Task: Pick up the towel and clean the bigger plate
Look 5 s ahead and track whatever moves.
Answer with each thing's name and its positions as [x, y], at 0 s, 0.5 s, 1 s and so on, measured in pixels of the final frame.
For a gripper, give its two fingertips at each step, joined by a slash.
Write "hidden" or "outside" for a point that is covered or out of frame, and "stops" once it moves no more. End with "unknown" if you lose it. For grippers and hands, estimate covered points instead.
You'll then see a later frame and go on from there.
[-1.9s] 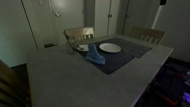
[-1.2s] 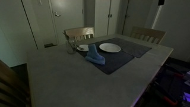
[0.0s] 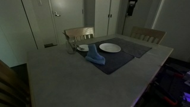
gripper: [129, 15]/[129, 13] [117, 24]/[116, 25] [115, 26]/[114, 27] [113, 27]/[107, 30] [110, 34]/[102, 37] [112, 40]/[102, 43] [111, 41]/[101, 44] [104, 45]/[94, 47] [99, 49]/[90, 52] stops

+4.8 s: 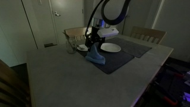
blue towel: [95, 55] [95, 56] [95, 57] [96, 57] [96, 53] [97, 50] [101, 46] [108, 41] [114, 41] [116, 44] [113, 47]
gripper: [99, 48]/[89, 51] [99, 48]/[90, 51] [99, 51]/[90, 54] [96, 54]/[92, 56] [94, 53]/[93, 53] [95, 48]/[94, 48] [99, 41]/[98, 41] [108, 36]/[107, 36] [114, 38]/[112, 38] [115, 41]/[114, 41] [113, 44]/[112, 44]

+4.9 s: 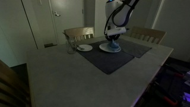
blue towel: [114, 47] [109, 47] [108, 48] [110, 47] [111, 48] [113, 48] [115, 48] [115, 48] [112, 48] [107, 48] [106, 49]
gripper: [113, 43]/[112, 44] [109, 45]/[107, 46] [107, 47]/[105, 47] [111, 45]/[110, 45] [112, 44]/[110, 45] [109, 48]/[108, 49] [112, 48]/[110, 49] [117, 46]/[115, 47] [112, 47]/[111, 47] [106, 48]/[105, 47] [106, 49]/[105, 48]

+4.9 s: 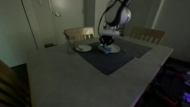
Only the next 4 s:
blue towel: [106, 49] [110, 49] [113, 49] [109, 49] [105, 49] [100, 50] [91, 54] [91, 59] [91, 59]
gripper: [106, 48]/[105, 48] [112, 49]/[111, 49] [113, 48]/[112, 48] [110, 47]/[109, 47] [105, 48]/[104, 48] [100, 47]/[99, 47] [91, 50]/[89, 50] [92, 56]/[90, 56] [92, 55]/[89, 56]

